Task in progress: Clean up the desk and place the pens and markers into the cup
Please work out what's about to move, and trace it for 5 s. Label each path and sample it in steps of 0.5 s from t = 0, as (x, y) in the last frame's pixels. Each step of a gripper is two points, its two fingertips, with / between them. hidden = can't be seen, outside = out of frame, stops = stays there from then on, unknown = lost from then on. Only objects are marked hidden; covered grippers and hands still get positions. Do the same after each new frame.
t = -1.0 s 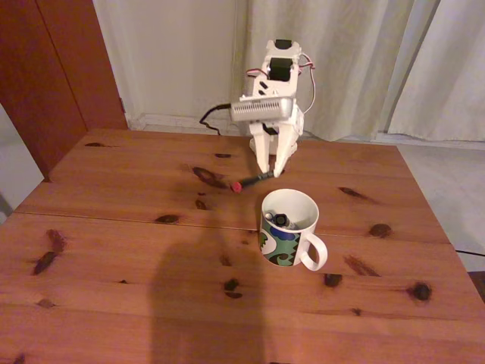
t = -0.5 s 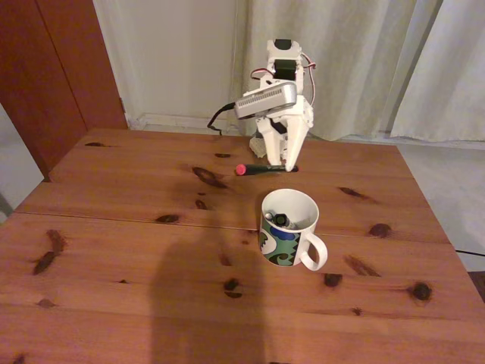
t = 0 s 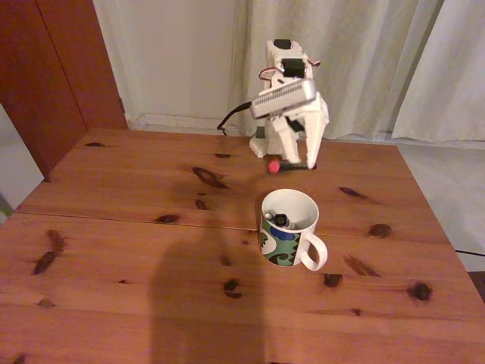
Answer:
black pen with red ends: (293, 166) (293, 190) (284, 209) (279, 217) (278, 224) (279, 226) (280, 242) (281, 244) (278, 245) (275, 246) (252, 264)
white marker with black cap: (286, 226) (286, 226) (286, 226) (285, 225) (281, 224) (279, 222) (276, 220) (275, 219) (272, 218) (268, 217) (268, 217)
teal pen with pale tip: (281, 224) (281, 224) (281, 224) (280, 223) (278, 221) (276, 219) (274, 215) (274, 213) (271, 211) stops
gripper: (310, 169)/(307, 170) (314, 185)/(311, 186) (304, 205)/(301, 206) (298, 216)/(295, 217) (295, 221)/(292, 221) (295, 223)/(292, 223) (296, 223)/(289, 224) (295, 222)/(288, 222) (287, 220)/(281, 220) (278, 217)/(273, 218) (262, 195)/(261, 195)

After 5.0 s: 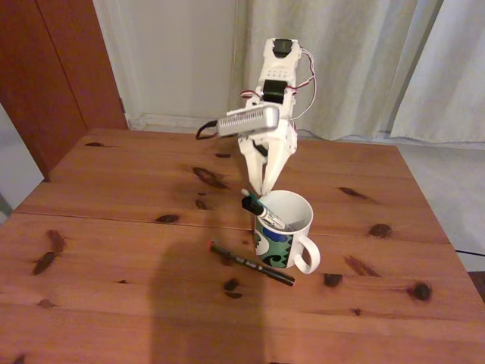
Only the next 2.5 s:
gripper: (262, 195)/(261, 195) (280, 187)/(280, 187) (281, 179)/(281, 179) stops

